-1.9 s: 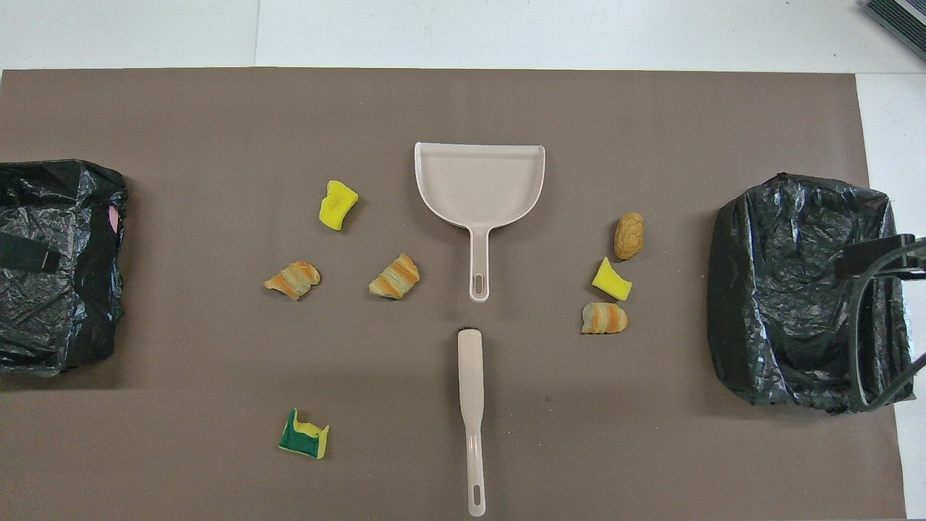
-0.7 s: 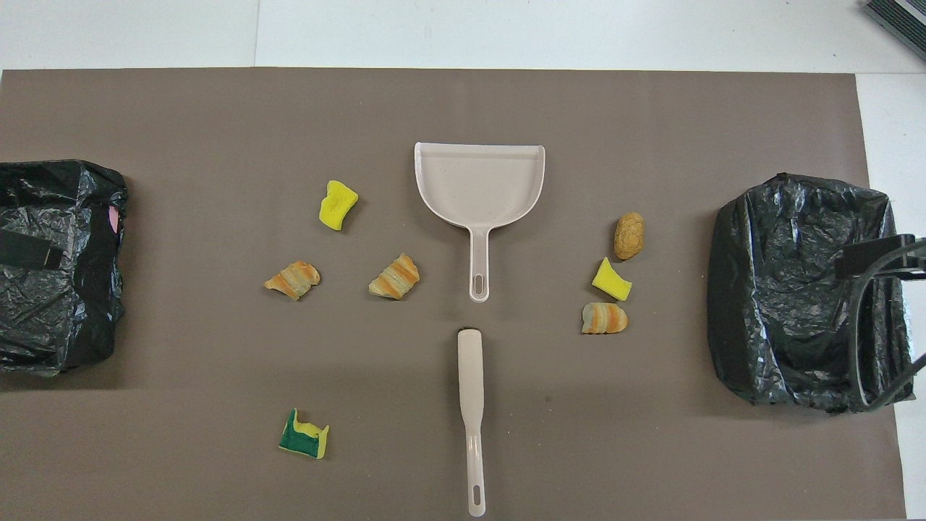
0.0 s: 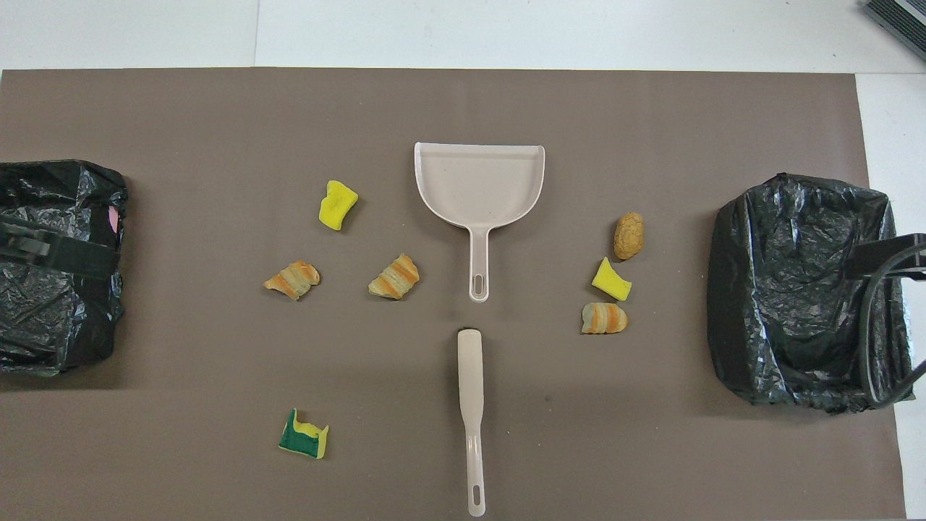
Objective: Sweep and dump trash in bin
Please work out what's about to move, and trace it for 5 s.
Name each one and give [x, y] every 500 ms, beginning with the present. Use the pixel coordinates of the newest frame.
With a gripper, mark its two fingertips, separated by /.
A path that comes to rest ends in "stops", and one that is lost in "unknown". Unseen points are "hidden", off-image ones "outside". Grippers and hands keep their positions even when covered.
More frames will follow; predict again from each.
beige dustpan: [479, 203] [479, 203] [479, 203] [479, 203] [479, 203] [479, 203] [480, 202] [491, 190] [529, 190] [529, 230] [495, 277]
beige hand brush: [472, 420] [472, 420] [472, 420] [472, 420] [472, 420] [472, 420] [474, 418] [442, 394] [382, 345] [334, 316] [286, 382]
striped croissant piece: [395, 276] [395, 276] [395, 276] [395, 276] [395, 276] [395, 276] [395, 276] [393, 275] [364, 257] [329, 242] [324, 239]
robot's left gripper: [106, 261]/[18, 239] [312, 302]/[233, 287] [447, 376]/[380, 365] [498, 442]/[440, 430] [501, 463]/[448, 449] [500, 455]/[452, 444] [478, 451]/[463, 448] [449, 424]/[433, 422] [390, 369]/[374, 368] [341, 342]/[326, 340] [296, 406]/[278, 405]
robot's right gripper: outside/[853, 268] outside/[847, 274] [895, 275]/[813, 272] [712, 231]/[645, 228] [551, 237]/[494, 228] [507, 260]/[454, 256] [496, 270]/[465, 268] [505, 253]/[487, 254] [591, 242]/[575, 253] [628, 254]/[622, 272] [579, 279]/[577, 297]

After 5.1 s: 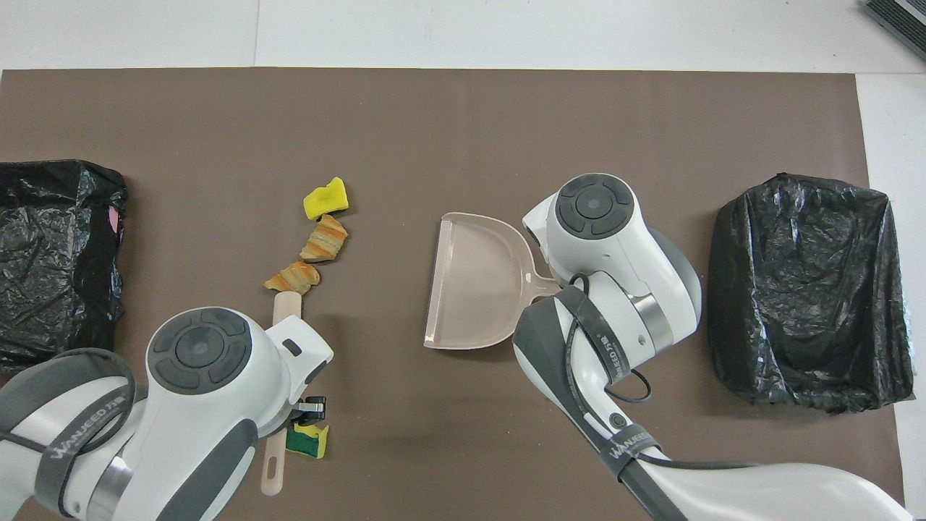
beige dustpan: [491, 282] [479, 307] [471, 314] stops
beige hand brush: [281, 391] [275, 455] [296, 487] [314, 445] [313, 359] [294, 317] [256, 302] [254, 319] [332, 348] [405, 363] [341, 299]
striped croissant piece: [292, 279] [292, 279] [292, 279] [292, 279] hidden [299, 268] [299, 268] [302, 269] [368, 284] [442, 290] [452, 290]
green and yellow sponge piece: [304, 436] [304, 436] hidden hidden [327, 313] [328, 314] [328, 314] [331, 315] [369, 328] [454, 348] [463, 350]
robot's left gripper: [291, 415]/[273, 416] [301, 474]/[285, 486] [335, 506]/outside [346, 448]/[337, 464] [346, 361]/[333, 372] [323, 344]/[306, 348] [264, 329]/[247, 329] [259, 345]/[242, 345] [339, 373]/[324, 374] [419, 393]/[403, 392] [368, 342]/[351, 342]
robot's right gripper: [579, 281]/[577, 299] [563, 305]/[562, 323] [554, 314]/[553, 332] [559, 315]/[557, 333] stops

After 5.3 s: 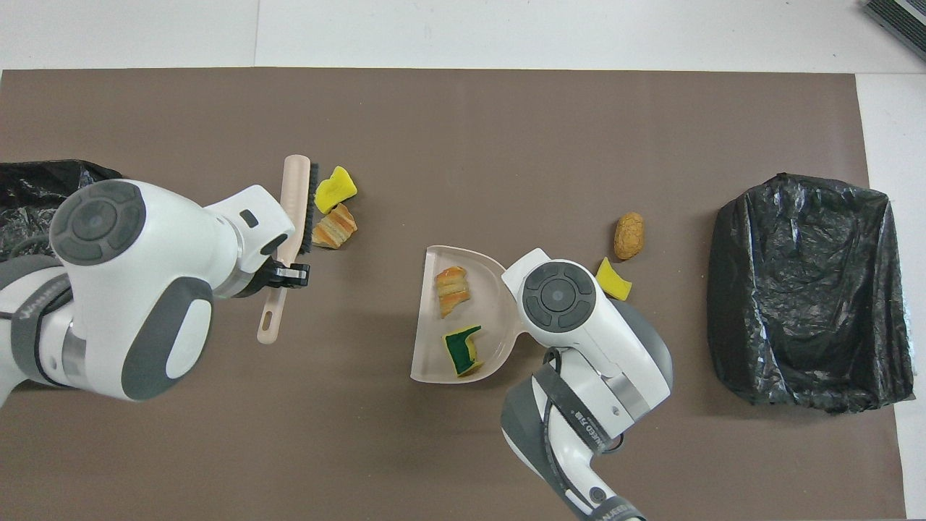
beige hand brush: [285, 247] [239, 202] [281, 239] [339, 290] [398, 343] [398, 364] [392, 390] [424, 412] [428, 452] [423, 490] [429, 510]
notched yellow sponge piece: [334, 190] [334, 190] [360, 208] [408, 245] [463, 290] [457, 298] [434, 303] [449, 305] [433, 330] [422, 342] [421, 342]
striped croissant piece: [453, 289] [460, 287] [460, 287] [470, 291] [488, 302] stops
striped croissant piece: [331, 227] [331, 227] [350, 248] [397, 294] [453, 345] stops
green and yellow sponge piece: [463, 350] [464, 347] [464, 347] [474, 344] [490, 343] stops
robot's left gripper: [294, 280]/[277, 279] [235, 231]/[220, 225] [259, 251]/[247, 242] [328, 315]/[318, 305] [401, 379]/[389, 369] [395, 394]/[380, 389] [392, 424]/[376, 423] [423, 434]/[407, 429] [424, 485]/[409, 477] outside outside

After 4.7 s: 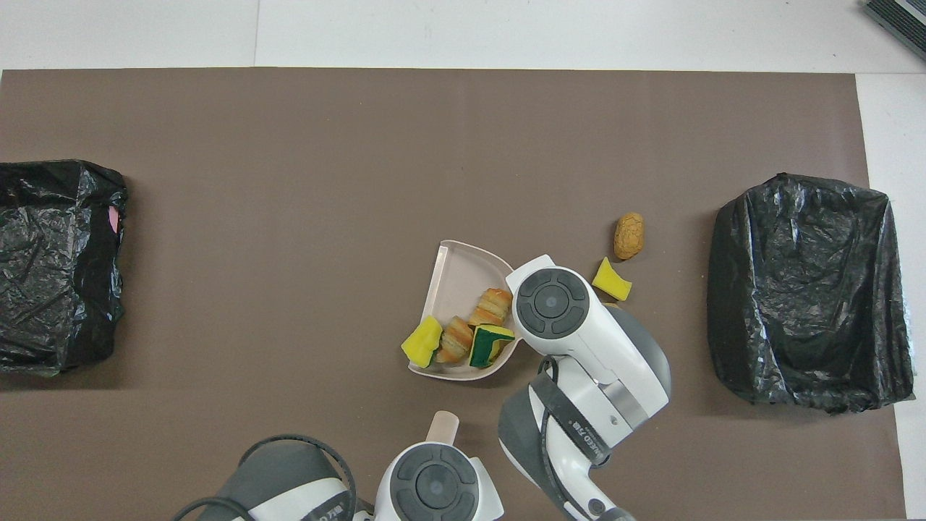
beige dustpan: [482, 314] [482, 314] [544, 254] [674, 221] [845, 239] [917, 269] [924, 276] [925, 276] [925, 272] [920, 270] [805, 206]
beige hand brush: [421, 504] [434, 514] [440, 508] [445, 502] [444, 491] [439, 473] stops
notched yellow sponge piece: [421, 342] [421, 342] [475, 276] [600, 236] [773, 251] [852, 289] [848, 312] [827, 318] stops
striped croissant piece: [491, 308] [491, 308] [556, 253] [686, 225] [849, 249] [913, 290] [921, 300] [838, 272] [829, 266] [829, 266] hidden
striped croissant piece: [454, 340] [454, 340] [510, 281] [634, 248] [806, 267] [888, 302] [898, 316] [851, 318] [842, 318] stops
green and yellow sponge piece: [491, 344] [491, 344] [550, 291] [676, 264] [844, 285] [920, 319] hidden [897, 308] [878, 300] stops
robot's left gripper: outside outside outside outside outside [452, 509]/[436, 511] [450, 507]/[434, 507] [446, 499]/[430, 500] [447, 500]/[431, 501] [458, 498]/[420, 501] [446, 438]/[403, 443]
robot's right gripper: [567, 328]/[563, 345] [567, 328]/[563, 345] [605, 294]/[597, 312] [781, 266]/[771, 284] outside outside outside outside outside outside outside/[922, 293]

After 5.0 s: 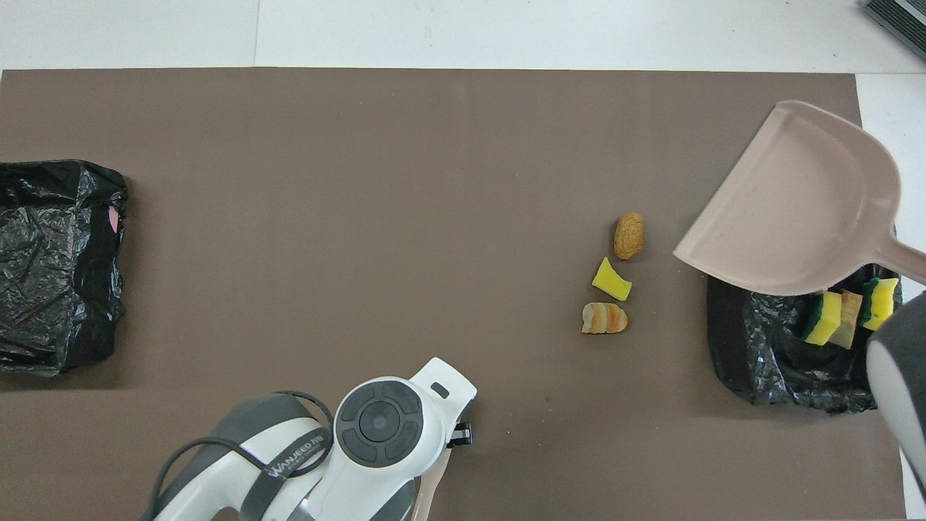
beige dustpan: [809, 207] [665, 177] [557, 193] [480, 204] [448, 219] stops
beige hand brush: [435, 469] [435, 469] [435, 469] [435, 469] [435, 469] [435, 469] hidden [435, 469] [435, 469] [437, 470] [460, 474]
robot's left gripper: [447, 441]/[404, 446] [364, 339]/[307, 336] [224, 277]/[141, 267] [134, 276]/[41, 268] [110, 266]/[15, 260] [90, 267]/outside [90, 278]/outside [206, 256]/[122, 236] [377, 280]/[314, 261] [446, 285]/[391, 269] [457, 274]/[405, 265]
robot's right gripper: outside [727, 273]/[703, 282] [561, 274]/[541, 273] [458, 285]/[440, 282] [443, 297]/[425, 295] [460, 343]/[398, 334] [460, 507]/[393, 497] outside outside/[391, 505] outside/[400, 520] outside

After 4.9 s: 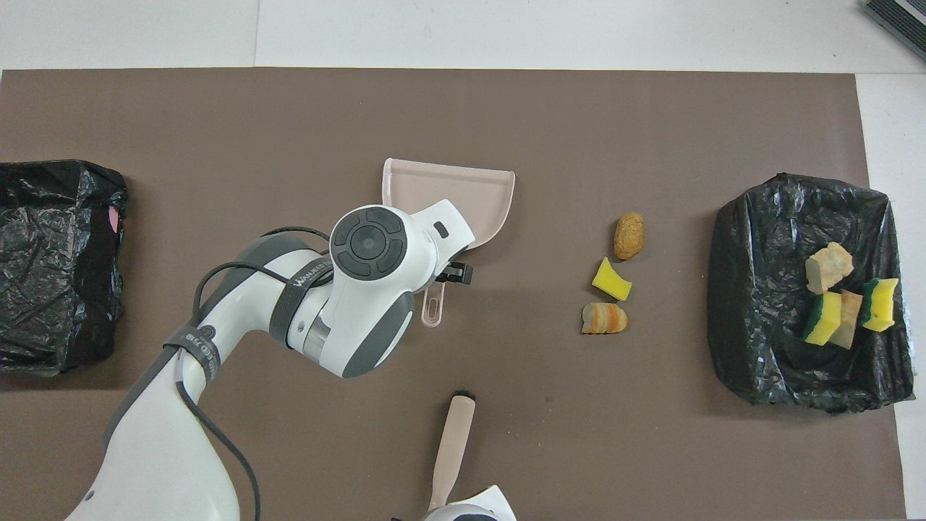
beige dustpan: [446, 224] [441, 220] [433, 220] [416, 234] [417, 272] [431, 317] [435, 336] [433, 339] [431, 339] [434, 341] [439, 350]
beige hand brush: [446, 478] [527, 458] [603, 425] [650, 362] [642, 355] [597, 367] [541, 375] [571, 350] [663, 294] [678, 278] [619, 322]
small yellow sponge wedge: [611, 281] [611, 281] [611, 281] [611, 281] [593, 288] [552, 294] [503, 299] [482, 304] [486, 304] [485, 305] [484, 315]
striped croissant piece: [603, 318] [603, 318] [603, 318] [603, 318] [593, 325] [556, 336] [532, 342] [527, 343] stops
brown oval bread roll: [628, 236] [628, 236] [628, 236] [628, 236] [628, 236] [628, 236] [628, 236] [628, 236] [628, 236] [618, 244] [566, 277]
robot's left gripper: [453, 273]/[401, 263] [451, 271]/[425, 265] [429, 262]/[412, 256] [378, 264]/[365, 250] [368, 289]/[363, 271] [385, 340]/[383, 321] [385, 352]/[383, 333] [381, 356]/[379, 337] [378, 355]/[376, 336] [379, 361]/[376, 342] [390, 379]/[386, 361]
robot's right gripper: outside outside [623, 470]/[605, 468] [700, 385]/[684, 390] [675, 401]/[660, 406] [610, 419]/[596, 421] [539, 429]/[525, 429] [557, 416]/[543, 415] [700, 340]/[683, 344] [720, 302]/[705, 308] [634, 365]/[620, 371]

